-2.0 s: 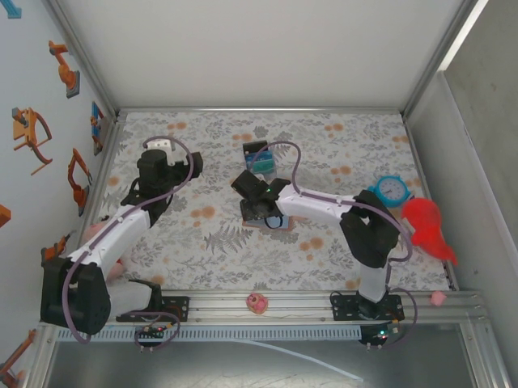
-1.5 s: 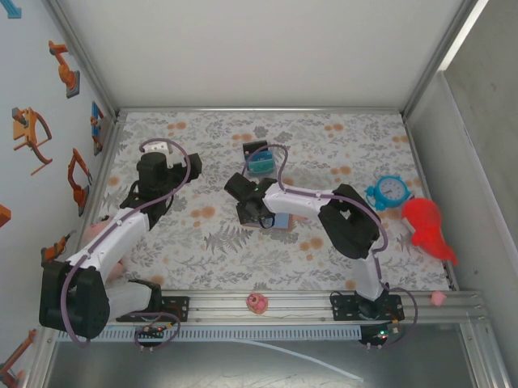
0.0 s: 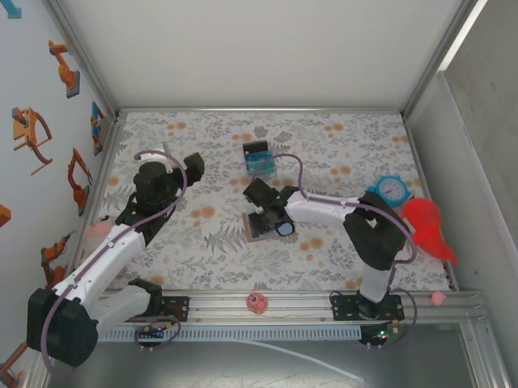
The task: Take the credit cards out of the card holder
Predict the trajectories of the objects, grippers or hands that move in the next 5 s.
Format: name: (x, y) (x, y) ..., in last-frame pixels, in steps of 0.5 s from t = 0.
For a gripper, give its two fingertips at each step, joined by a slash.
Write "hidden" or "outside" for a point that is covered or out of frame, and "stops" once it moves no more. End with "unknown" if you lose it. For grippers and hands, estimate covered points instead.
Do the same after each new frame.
robot's left gripper: (168, 162)/(196, 156) (172, 163)/(200, 159) (196, 176)/(224, 179) (222, 208)/(247, 217) stops
robot's right gripper: (257, 228)/(264, 225) (266, 218)/(276, 215) (287, 218)/(293, 218) (277, 211)/(281, 211) (268, 216)/(272, 217) (268, 219)/(271, 220) (266, 220)/(269, 221) (265, 220)/(267, 221) (263, 220)/(265, 220) (264, 219)/(264, 219) (269, 218)/(269, 218)

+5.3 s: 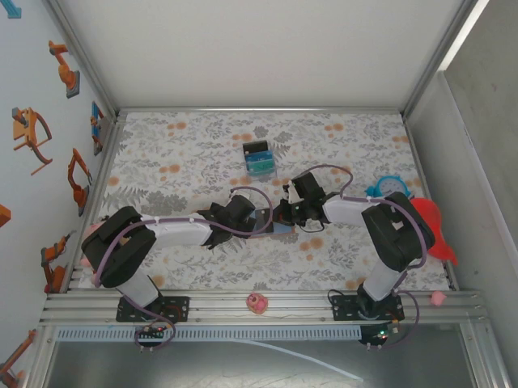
black credit card: (264, 221) (265, 221) (265, 220) (268, 217) (271, 215) (274, 213) (271, 214) (269, 215) (267, 218) (262, 216) (256, 200)
robot's left gripper: (223, 210)/(247, 221) (229, 203)/(253, 217) (234, 204)/(257, 219) (235, 203)/(257, 218) (235, 204)/(257, 218) (232, 199)/(256, 213) (213, 176)/(241, 187) (234, 187)/(250, 204) (251, 202)/(255, 216) (257, 216)/(257, 216) (247, 204)/(247, 204)
robot's right gripper: (272, 219)/(272, 219) (272, 219)/(272, 219) (273, 218)/(273, 218) (272, 214)/(272, 214) (266, 213)/(267, 213) (276, 209)/(276, 209) (278, 201)/(278, 201) (267, 207)/(267, 207) (266, 216)/(266, 216) (264, 215)/(266, 211) (273, 199)/(282, 189)

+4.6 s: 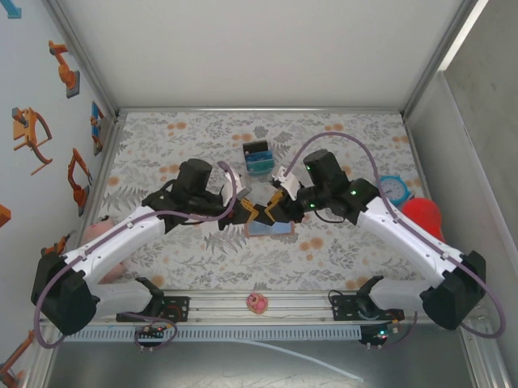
black credit card: (261, 215) (254, 196) (255, 187) (257, 188) (263, 201) (264, 211) (264, 210) (257, 183) (255, 159) (256, 138) (256, 144)
robot's left gripper: (256, 214)/(256, 214) (245, 200)/(245, 200) (245, 190)/(245, 190) (243, 183)/(250, 196) (235, 173)/(247, 194) (253, 193)/(257, 211) (261, 208)/(261, 208) (253, 188)/(253, 188) (247, 142)/(247, 142) (254, 139)/(254, 139) (256, 143)/(256, 143)
robot's right gripper: (266, 212)/(268, 206) (272, 196)/(281, 188) (257, 188)/(260, 183) (261, 187)/(261, 187) (265, 205)/(265, 205) (267, 214)/(267, 214) (268, 213)/(268, 213) (272, 209)/(281, 193) (285, 188)/(303, 178) (293, 180)/(313, 176) (294, 178)/(314, 175)

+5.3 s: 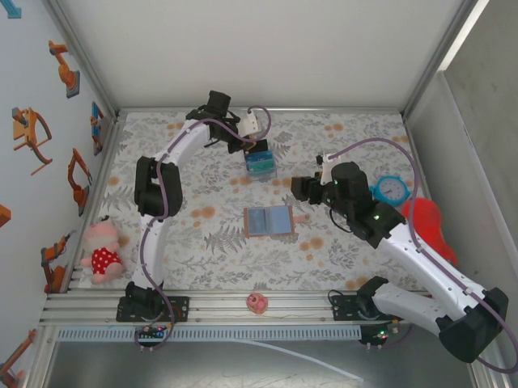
robot's left gripper: (255, 145)/(255, 145) (255, 146)/(255, 146) (255, 145)/(255, 148) (242, 130)/(249, 151) (203, 141)/(228, 158) (179, 176)/(206, 177) (173, 186)/(200, 183) stops
robot's right gripper: (294, 178)/(314, 175) (294, 178)/(314, 175) (293, 179)/(312, 175) (291, 182)/(307, 179) (271, 201)/(286, 197) (250, 222)/(262, 217) (248, 231)/(261, 223) (247, 230)/(262, 222) (248, 229)/(261, 223) (252, 225)/(260, 223) (251, 230)/(252, 230)

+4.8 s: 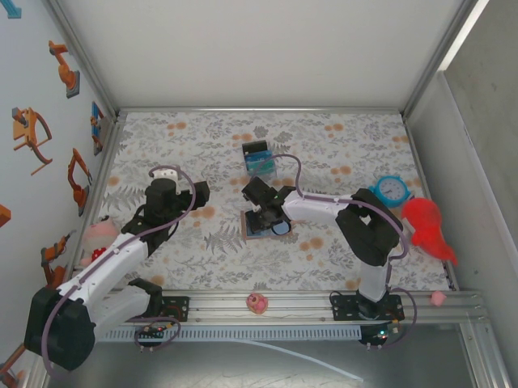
robot's left gripper: (175, 187)/(202, 185) (177, 187)/(205, 185) (182, 186)/(210, 187) (209, 200)/(236, 207) (223, 211)/(249, 220) (230, 207)/(256, 215) (203, 196)/(231, 195) (184, 200)/(213, 197) (184, 202)/(213, 199) (185, 203)/(214, 200) (189, 202)/(218, 202)
robot's right gripper: (254, 226)/(255, 225) (252, 231)/(257, 229) (259, 225)/(267, 222) (271, 220)/(279, 217) (281, 221)/(287, 220) (280, 216)/(284, 216) (260, 227)/(263, 226) (250, 236)/(259, 231) (249, 240)/(260, 234) (251, 239)/(260, 233) (257, 233)/(262, 231)

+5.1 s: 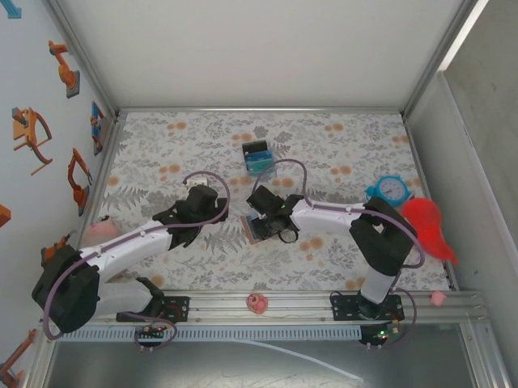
robot's left gripper: (192, 202)/(220, 203) (211, 201)/(238, 206) (224, 207)/(250, 214) (222, 208)/(248, 215) (221, 201)/(246, 210) (218, 206)/(244, 214) (218, 211)/(244, 218) stops
robot's right gripper: (259, 231)/(264, 228) (271, 222)/(279, 219) (285, 216)/(293, 215) (291, 218)/(296, 218) (288, 212)/(292, 213) (270, 214)/(273, 215) (264, 218)/(267, 218) (262, 218)/(265, 219) (261, 216)/(264, 217) (264, 217)/(265, 218) (265, 216)/(267, 216)

